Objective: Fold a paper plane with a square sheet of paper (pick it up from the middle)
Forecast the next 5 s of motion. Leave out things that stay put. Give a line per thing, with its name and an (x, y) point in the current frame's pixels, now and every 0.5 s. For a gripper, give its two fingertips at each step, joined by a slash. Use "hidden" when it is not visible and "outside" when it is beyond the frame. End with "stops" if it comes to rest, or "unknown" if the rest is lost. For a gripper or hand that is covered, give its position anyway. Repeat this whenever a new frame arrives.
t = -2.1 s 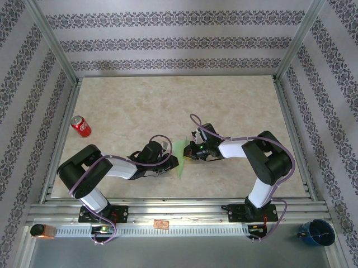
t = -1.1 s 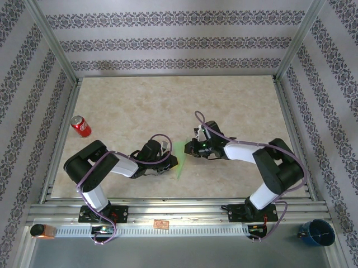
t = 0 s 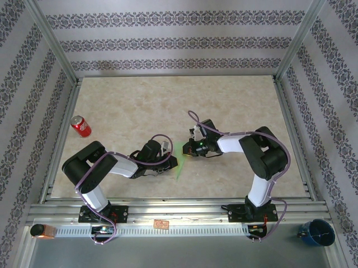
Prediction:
robot's left gripper: (178, 164)/(178, 164) (178, 164)/(178, 164) (178, 164)/(178, 164) (178, 164)/(178, 164) (178, 164)/(178, 164) (178, 164)/(178, 164) (177, 166)/(178, 166) (177, 172)/(177, 172) (176, 176)/(177, 175) (176, 177)/(176, 177) (175, 179)/(176, 179)
robot's right gripper: (182, 152)/(183, 152) (184, 145)/(185, 145) (190, 136)/(190, 137) (183, 153)/(183, 153) (183, 159)/(183, 159) (181, 155)/(181, 156) stops

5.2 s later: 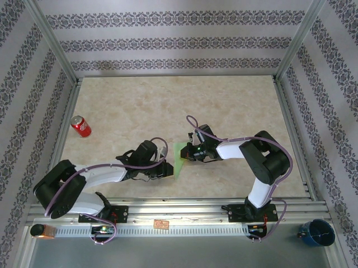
robot's left gripper: (173, 174)/(174, 173) (183, 164)/(183, 164) (182, 167)/(182, 167) (181, 174)/(181, 174) (179, 181)/(179, 181) (179, 179)/(179, 179) (183, 177)/(183, 177) (180, 183)/(180, 183) (179, 164)/(179, 164) (181, 166)/(181, 166) (180, 167)/(180, 167)

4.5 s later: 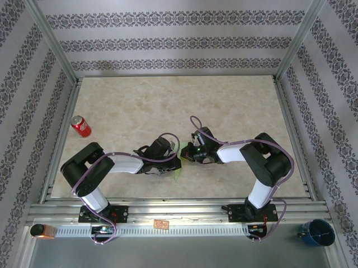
robot's left gripper: (181, 166)/(181, 166) (180, 167)/(180, 167) (179, 170)/(179, 170) (177, 172)/(177, 172) (175, 173)/(175, 173) (175, 173)/(175, 173) (175, 169)/(175, 169) (180, 168)/(180, 168) (177, 172)/(177, 172) (163, 185)/(163, 185) (161, 168)/(161, 168)
robot's right gripper: (181, 156)/(181, 156) (181, 156)/(182, 156) (185, 153)/(186, 153) (189, 152)/(190, 152) (191, 144)/(191, 144) (183, 157)/(184, 157) (183, 156)/(184, 157) (183, 157)/(184, 157) (184, 156)/(184, 157) (184, 156)/(184, 156) (182, 152)/(183, 152)

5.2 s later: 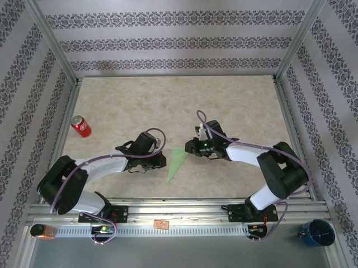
robot's left gripper: (164, 164)/(165, 164) (167, 168)/(169, 168) (168, 168)/(171, 167) (171, 167)/(174, 166) (174, 167)/(176, 167) (175, 168)/(177, 167) (177, 167)/(178, 167) (179, 166)/(179, 166) (174, 157)/(174, 157) (171, 160)/(171, 160) (171, 161)/(171, 161)
robot's right gripper: (184, 149)/(186, 150) (191, 157)/(193, 158) (191, 158)/(193, 159) (190, 160)/(192, 161) (189, 160)/(192, 161) (189, 160)/(192, 161) (189, 160)/(192, 161) (189, 160)/(192, 161) (185, 153)/(190, 155) (176, 153)/(181, 156) (174, 154)/(177, 155)

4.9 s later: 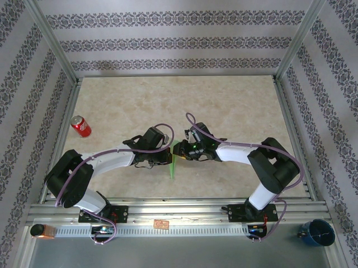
robot's right gripper: (173, 152)/(177, 154) (178, 159)/(179, 160) stops

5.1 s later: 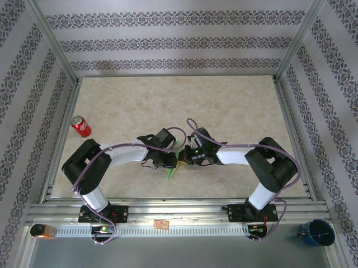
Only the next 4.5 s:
green folded paper plane: (174, 157) (173, 157) (170, 154) (169, 149) (170, 148) (173, 146) (175, 143) stops
robot's left gripper: (172, 165)/(174, 166) (172, 166)/(173, 166) (168, 159)/(169, 160) (168, 155)/(169, 155) (167, 156)/(169, 156) (168, 154)/(173, 154) (170, 148)/(177, 148) (168, 145)/(176, 145) (156, 134)/(170, 134) (102, 135)/(122, 133)
robot's right gripper: (178, 159)/(178, 159) (178, 158)/(179, 159) (187, 150)/(190, 152) (192, 153)/(195, 155) (193, 154)/(195, 156) (193, 154)/(195, 156) (197, 151)/(200, 153) (201, 149)/(204, 151) (211, 139)/(218, 143) (226, 130)/(244, 128)

